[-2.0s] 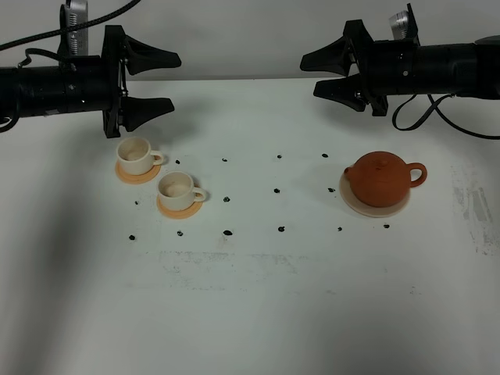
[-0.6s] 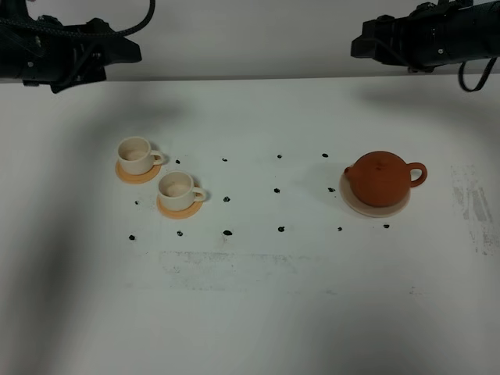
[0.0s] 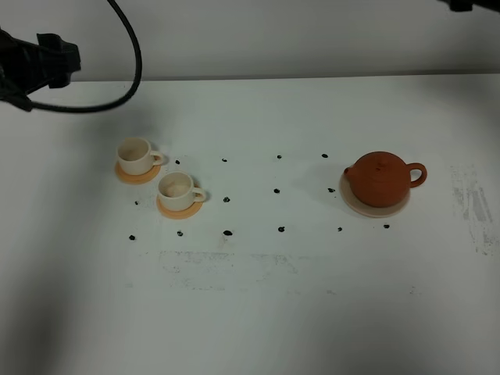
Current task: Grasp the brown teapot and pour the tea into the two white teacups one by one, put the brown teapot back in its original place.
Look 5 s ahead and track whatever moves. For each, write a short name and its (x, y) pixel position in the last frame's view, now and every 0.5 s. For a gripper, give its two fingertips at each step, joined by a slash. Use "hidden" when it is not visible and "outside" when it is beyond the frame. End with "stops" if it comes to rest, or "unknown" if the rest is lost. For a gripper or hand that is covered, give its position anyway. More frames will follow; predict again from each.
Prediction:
right gripper: outside outside outside (383, 50)/(414, 45) (383, 57)/(414, 52) (378, 64)/(409, 58) (366, 69)/(398, 61) (384, 89)/(417, 81) (403, 109)/(436, 102) (418, 128)/(452, 121) (421, 142)/(454, 136)

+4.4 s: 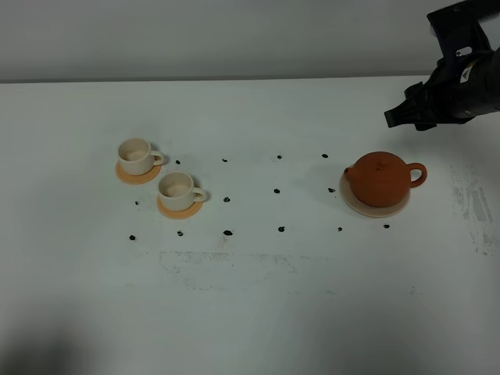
right gripper: (418, 127)/(452, 119) (421, 140)/(454, 134) (423, 154)/(457, 149) (426, 167)/(460, 163) (431, 175)/(466, 172) (434, 181)/(473, 177) (431, 190)/(471, 183) (427, 198)/(463, 190) (424, 203)/(458, 195) (422, 205)/(455, 199) (419, 208)/(453, 203)

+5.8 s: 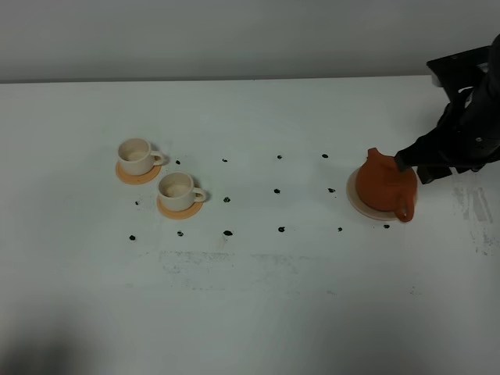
right gripper: (423, 183)/(459, 172) (403, 190)/(436, 182) (397, 194)/(428, 187) (400, 199)/(432, 191) (407, 207)/(439, 199) (401, 210)/(433, 203) (400, 209)/(431, 202) (398, 208)/(429, 201) (398, 210)/(429, 202) (399, 212)/(428, 204) (401, 213)/(427, 206)

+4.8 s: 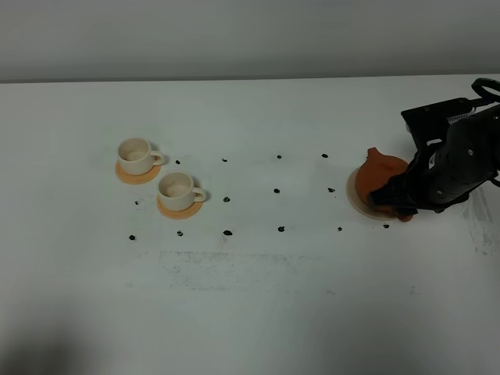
brown teapot: (386, 184) (386, 184) (386, 184) (387, 183) (387, 183) (390, 184) (393, 186) (388, 181) (376, 171) (342, 168) (307, 166)
right gripper: (400, 213)/(428, 205) (402, 213)/(425, 206) (405, 214)/(420, 208) (405, 212)/(416, 208) (405, 211)/(412, 208) (406, 212)/(414, 209) (409, 214)/(417, 211) (404, 208)/(412, 205) (394, 198)/(402, 195) (362, 192)/(370, 189) (331, 187)/(338, 183)

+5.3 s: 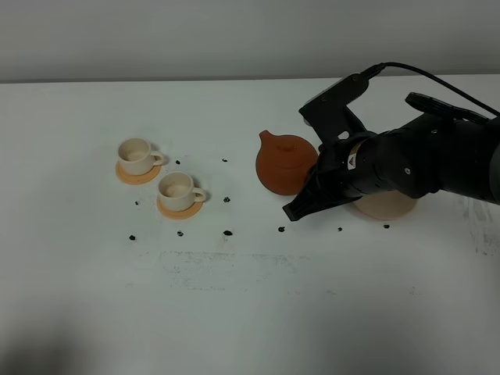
brown teapot: (288, 164) (249, 162) (232, 167) (228, 166) (219, 164) (211, 164) (211, 163) (212, 161) (212, 158) stops
right gripper: (313, 184)/(320, 180) (277, 178)/(283, 173) (263, 178)/(268, 172) (260, 174)/(264, 168) (252, 170)/(255, 163) (245, 167)/(247, 160) (245, 164)/(246, 157) (246, 160)/(246, 153) (245, 155)/(244, 148) stops

